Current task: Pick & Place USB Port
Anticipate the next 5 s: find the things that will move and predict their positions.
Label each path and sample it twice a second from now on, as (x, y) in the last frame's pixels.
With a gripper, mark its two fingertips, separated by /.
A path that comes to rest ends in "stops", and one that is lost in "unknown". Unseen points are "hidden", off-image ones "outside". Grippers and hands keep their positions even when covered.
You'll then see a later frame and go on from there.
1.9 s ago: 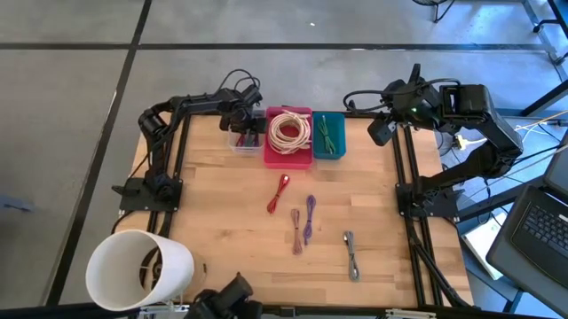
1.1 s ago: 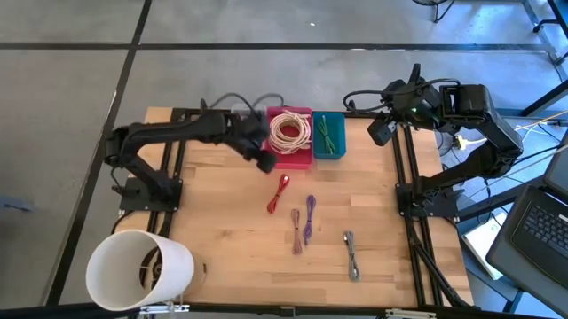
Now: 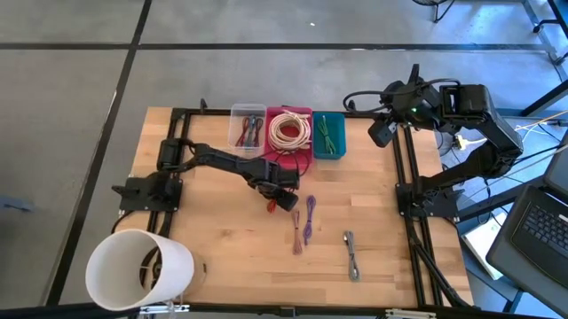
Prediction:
red bundled cable: (278, 193) (275, 156) (292, 135) (309, 114) (318, 110) (322, 107) (325, 106) (328, 109) (331, 112) (332, 118) (334, 126)
robot's left gripper: (274, 197)/(279, 200) (273, 163)/(273, 164) (294, 115)/(294, 116) (315, 112)/(315, 113) (321, 119)/(320, 119) (321, 121)/(320, 124) (305, 119)/(306, 130) (248, 111)/(256, 121) (239, 109)/(248, 118) stops
robot's right gripper: (369, 114)/(380, 102) (369, 113)/(380, 100) (346, 115)/(352, 101) (318, 117)/(320, 100) (304, 117)/(305, 110) (304, 113)/(304, 112) (338, 99)/(338, 98) (340, 110)/(341, 110) (325, 112)/(326, 112) (325, 118)/(326, 118) (330, 130)/(330, 130)

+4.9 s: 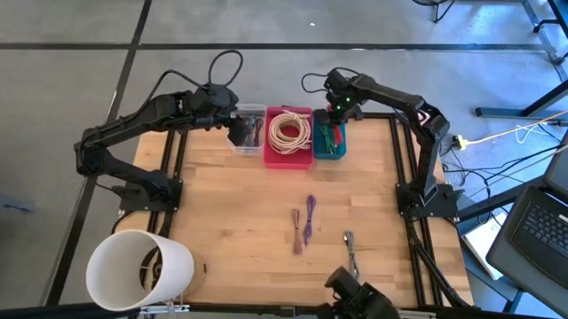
red bundled cable: (335, 124) (333, 135) (335, 134) stops
gray bundled cable: (351, 256) (351, 256) (351, 256) (351, 256) (351, 256) (351, 256) (351, 256) (351, 256) (351, 256) (356, 249) (351, 170)
robot's right gripper: (329, 127)/(330, 127) (327, 139)/(328, 139) (325, 139)/(329, 139) (326, 134)/(333, 133) (338, 127)/(345, 124) (360, 169)/(368, 166) (352, 227)/(360, 225) (349, 255)/(358, 253) (348, 255)/(357, 253) (353, 248)/(354, 248) (351, 172)/(351, 172)

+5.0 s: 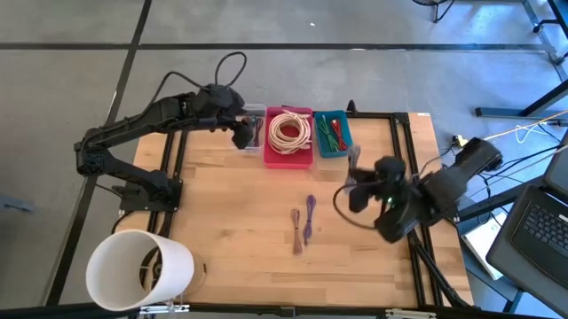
gray bundled cable: (351, 170) (338, 128) (323, 131) (309, 134) (294, 136) (288, 111) (282, 86) (276, 61) (265, 79) (254, 102) (250, 127)
robot's left gripper: (245, 113)/(252, 123) (292, 115)/(287, 130) (303, 121)/(295, 135) (302, 124)/(294, 138) (296, 136)/(296, 137) (296, 134)/(296, 135) (297, 111)/(297, 112) (281, 55)/(281, 55) (267, 77)/(268, 77) (253, 102)/(253, 102) (256, 125)/(257, 125)
robot's right gripper: (351, 172)/(351, 172) (339, 129)/(339, 128) (314, 131)/(315, 130) (301, 131)/(301, 130) (292, 136)/(292, 135) (300, 140)/(305, 125) (352, 116)/(367, 101) (369, 105)/(383, 91) (375, 107)/(387, 94) (372, 114)/(382, 101) (371, 115)/(382, 102)

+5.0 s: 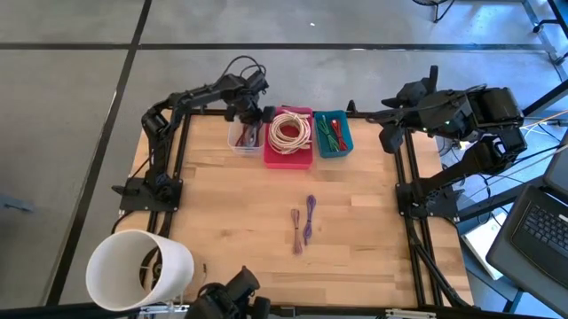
robot's left gripper: (256, 125)/(257, 125) (255, 131)/(256, 131) (254, 130)/(255, 130) (255, 126)/(261, 126) (251, 106)/(258, 107) (223, 99)/(229, 104) (220, 100)/(225, 107) (211, 113)/(216, 119) (208, 115)/(213, 121) (216, 111)/(221, 117) (216, 110)/(221, 116)
robot's right gripper: (371, 115)/(382, 102) (371, 115)/(382, 102) (371, 115)/(382, 102) (371, 115)/(382, 102) (367, 123)/(377, 111) (324, 171)/(334, 160) (301, 192)/(309, 186) (309, 207)/(315, 201) (306, 208)/(313, 206) (308, 217)/(315, 216) (305, 220)/(312, 219)

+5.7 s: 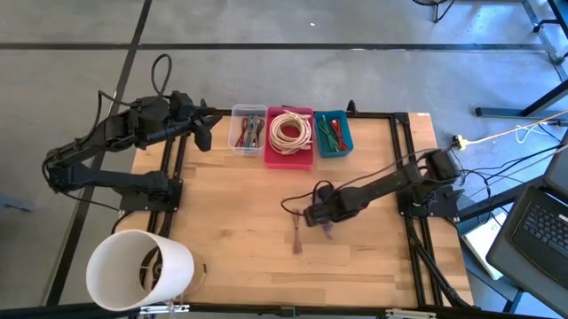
purple bundled cable: (322, 215) (336, 165) (334, 113) (332, 120) (330, 126) (328, 132) stops
robot's left gripper: (216, 110)/(221, 116) (219, 109)/(224, 115) (226, 113)/(231, 119) (225, 114)/(230, 120) (225, 116)/(229, 122) (224, 116)/(229, 122) (224, 116)/(229, 122) (225, 116)/(229, 123) (232, 118)/(237, 125) stops
robot's right gripper: (321, 214)/(321, 214) (345, 163)/(345, 163) (336, 117)/(336, 117) (331, 126)/(331, 126) (334, 132)/(334, 132) (327, 133)/(329, 133) (328, 127)/(337, 123) (313, 189)/(321, 186) (295, 226)/(303, 224) (291, 234)/(299, 232) (296, 232)/(298, 231)

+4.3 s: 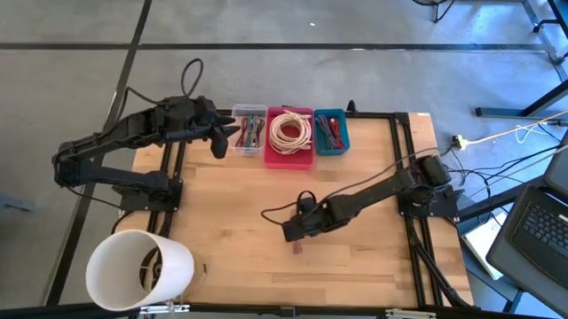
pink bundled cable: (296, 231) (296, 231) (313, 214) (324, 163) (334, 112) (333, 120) (331, 128) (331, 127) (331, 120) (332, 124) (332, 129)
robot's right gripper: (295, 232)/(303, 230) (292, 235)/(300, 232) (317, 216)/(317, 216) (346, 126)/(347, 126) (336, 112)/(337, 112) (330, 125)/(331, 125) (328, 128)/(329, 128) (325, 133)/(327, 133) (330, 118)/(332, 118) (331, 135)/(332, 135) (326, 135)/(332, 133)

